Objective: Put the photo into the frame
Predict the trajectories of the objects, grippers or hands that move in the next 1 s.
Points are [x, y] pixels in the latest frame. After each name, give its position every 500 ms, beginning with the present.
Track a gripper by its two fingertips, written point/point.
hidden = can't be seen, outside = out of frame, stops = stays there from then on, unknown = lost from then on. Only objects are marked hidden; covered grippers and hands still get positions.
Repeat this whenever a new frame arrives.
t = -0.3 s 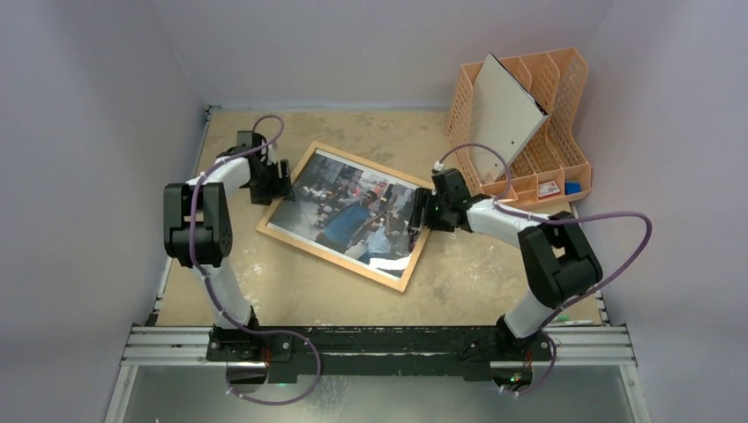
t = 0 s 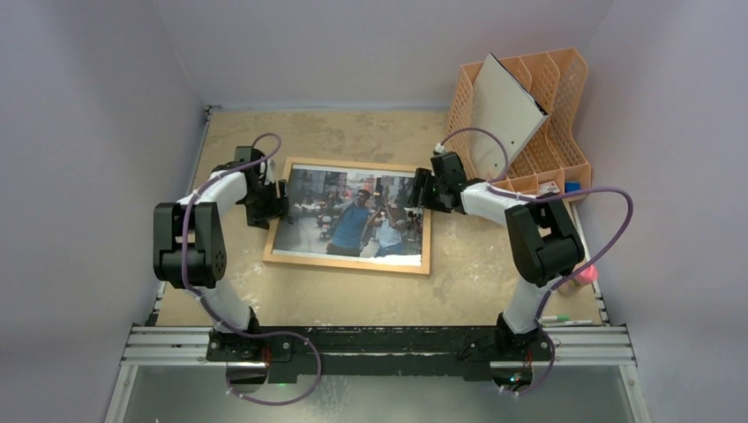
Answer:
robot's left gripper: [271, 226]/[293, 221] [245, 194]/[270, 186] [214, 169]/[245, 159]
robot's right gripper: [408, 203]/[429, 207] [429, 171]/[454, 178] [490, 162]/[523, 179]

